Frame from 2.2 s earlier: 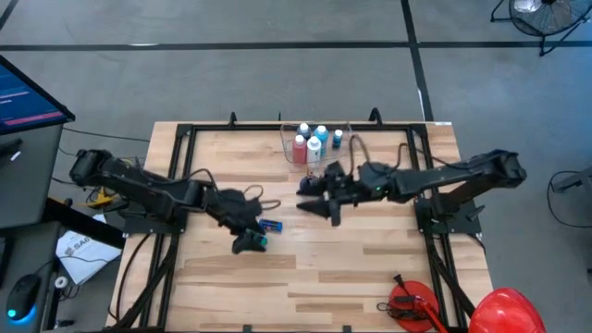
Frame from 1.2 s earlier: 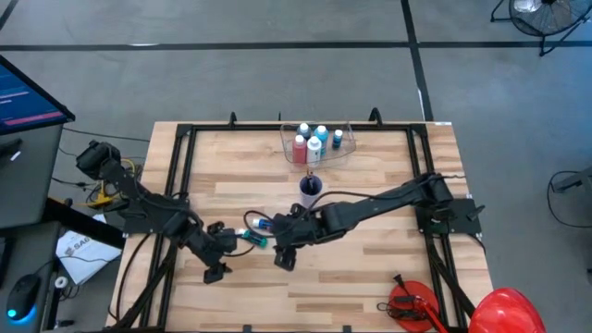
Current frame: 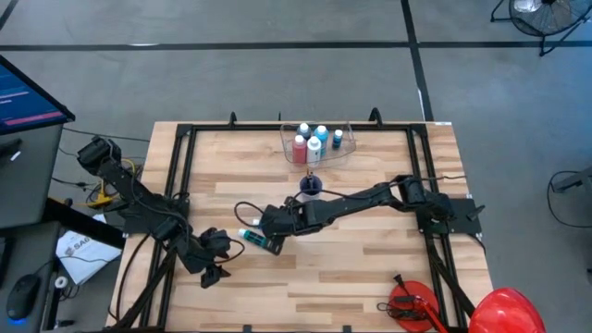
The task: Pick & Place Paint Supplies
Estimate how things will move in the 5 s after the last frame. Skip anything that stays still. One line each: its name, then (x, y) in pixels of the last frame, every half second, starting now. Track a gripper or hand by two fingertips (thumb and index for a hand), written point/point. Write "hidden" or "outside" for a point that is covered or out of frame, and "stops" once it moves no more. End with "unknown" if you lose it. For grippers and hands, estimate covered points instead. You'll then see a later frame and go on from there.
blue paint bottle with white cap: (268, 225) (268, 225) (268, 225) (268, 225) (268, 225) (266, 226) (262, 228) (263, 228) (265, 229) (249, 224) (234, 216)
robot's left gripper: (228, 259)/(230, 276) (231, 258)/(233, 274) (231, 258)/(233, 274) (232, 256)/(234, 273) (232, 256)/(234, 273) (232, 257)/(234, 273) (233, 256)/(235, 273) (233, 257)/(235, 273) (234, 257)/(236, 273) (233, 249)/(238, 261) (233, 238)/(236, 243)
robot's right gripper: (268, 231)/(274, 220) (271, 224)/(276, 213) (272, 227)/(277, 215) (273, 231)/(278, 220) (275, 237)/(279, 226) (271, 239)/(276, 229) (268, 232)/(272, 223) (269, 233)/(273, 225) (272, 236)/(276, 229) (260, 232)/(263, 224) (241, 220)/(245, 216)

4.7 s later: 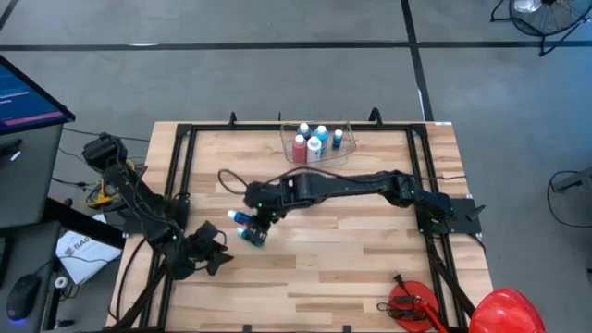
blue paint bottle with white cap: (242, 219) (228, 215) (224, 212) (222, 213) (223, 220) (224, 221) (224, 222) (225, 222) (223, 220) (216, 212) (216, 207)
robot's left gripper: (228, 249)/(233, 258) (230, 224)/(231, 228) (222, 205)/(221, 210) (223, 206)/(222, 209) (223, 220)/(222, 224) (223, 225)/(221, 230) (225, 220)/(223, 224) (226, 218)/(223, 222) (227, 216)/(223, 221) (229, 206)/(224, 215) (228, 202)/(224, 209)
robot's right gripper: (252, 225)/(256, 218) (238, 220)/(242, 216) (231, 217)/(235, 214) (230, 216)/(234, 213) (228, 224)/(232, 219) (228, 238)/(233, 233) (228, 236)/(233, 230) (229, 237)/(234, 231) (229, 235)/(232, 231) (217, 226)/(219, 223) (216, 224)/(219, 221)

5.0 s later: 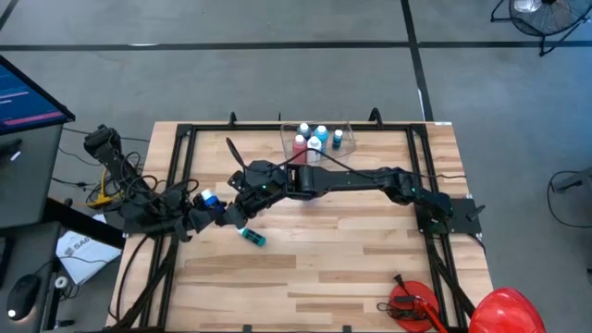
blue paint bottle with white cap: (216, 207) (216, 209) (211, 223) (212, 223) (213, 221) (214, 218) (214, 218) (216, 215) (217, 211) stops
robot's left gripper: (228, 202)/(224, 209) (226, 208)/(224, 211) (222, 223)/(218, 227) (222, 224)/(219, 228) (223, 221)/(219, 225) (224, 217)/(221, 221) (224, 217)/(221, 221) (226, 212)/(223, 216) (229, 207)/(226, 211) stops
robot's right gripper: (216, 224)/(219, 221) (225, 238)/(228, 234) (225, 230)/(228, 226) (210, 205)/(213, 202) (209, 202)/(213, 198) (207, 201)/(211, 196) stops

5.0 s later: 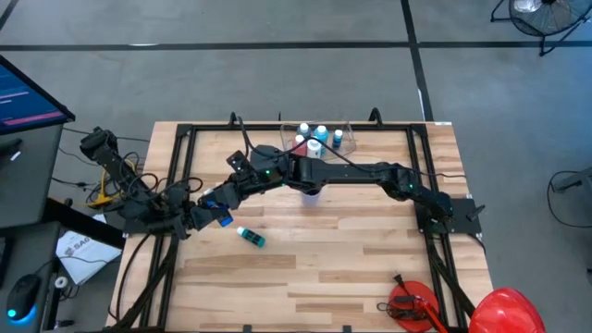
blue paint bottle with white cap: (217, 210) (218, 212) (216, 217) (226, 203) (258, 169) (284, 148) (286, 180) (288, 212) (290, 244) (336, 216) (350, 176)
robot's left gripper: (229, 206)/(227, 209) (230, 208)/(227, 211) (226, 224)/(218, 231) (228, 227)/(214, 238) (228, 224)/(217, 234) (229, 218)/(220, 229) (229, 217)/(221, 227) (229, 211)/(223, 222) (233, 193)/(233, 202) (243, 181)/(247, 182) (248, 176)/(251, 173)
robot's right gripper: (205, 197)/(208, 193) (206, 198)/(209, 196) (207, 201)/(209, 198) (216, 192)/(219, 189) (248, 161)/(252, 156) (277, 140)/(282, 135) (288, 150)/(294, 145) (280, 200)/(285, 194) (281, 237)/(286, 231) (345, 197)/(350, 191) (357, 164)/(362, 159)

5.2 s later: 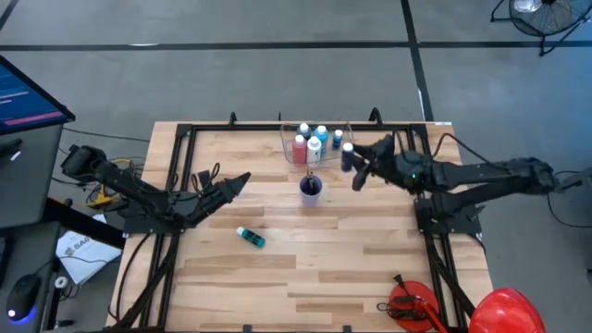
blue paint bottle with white cap: (347, 157) (339, 136) (334, 133) (337, 135) (328, 146) (327, 149) (326, 152) (326, 154) stops
robot's left gripper: (248, 176)/(251, 173) (251, 178)/(252, 176) (251, 178)/(252, 176) (249, 175)/(254, 175) (256, 188)/(265, 188) (259, 191)/(267, 192) stops
robot's right gripper: (344, 151)/(348, 147) (334, 129)/(338, 125) (329, 125)/(333, 122) (333, 127)/(337, 123) (325, 137)/(330, 134) (323, 145)/(328, 143) (326, 142)/(331, 140) (322, 146)/(327, 144) (322, 147)/(328, 144) (319, 148)/(329, 143) (322, 140)/(331, 134)

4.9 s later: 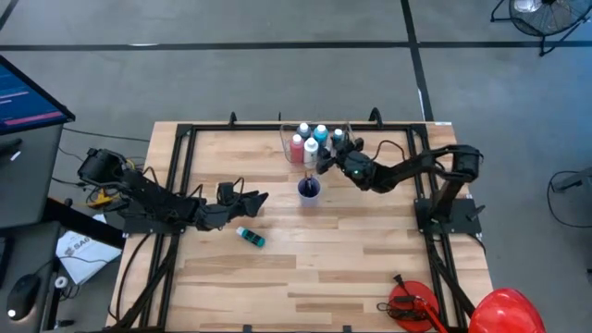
human hand: outside outside outside outside outside outside (387, 328)/(385, 308) (381, 327)/(379, 302) (376, 325)/(373, 297) (372, 324)/(369, 293) (372, 324)/(368, 292)
robot's left gripper: (260, 192)/(268, 194) (263, 196)/(271, 198) (267, 191)/(271, 190) (263, 169)/(264, 168) (263, 158)/(262, 160) (262, 152)/(260, 154) (263, 156)/(260, 158) stops
robot's right gripper: (320, 144)/(330, 139) (336, 127)/(345, 122) (338, 149)/(344, 145) (338, 138)/(343, 135) (338, 120)/(340, 119) (343, 124)/(345, 123) (341, 125)/(341, 125) (341, 130)/(341, 129) (340, 134)/(339, 126) stops

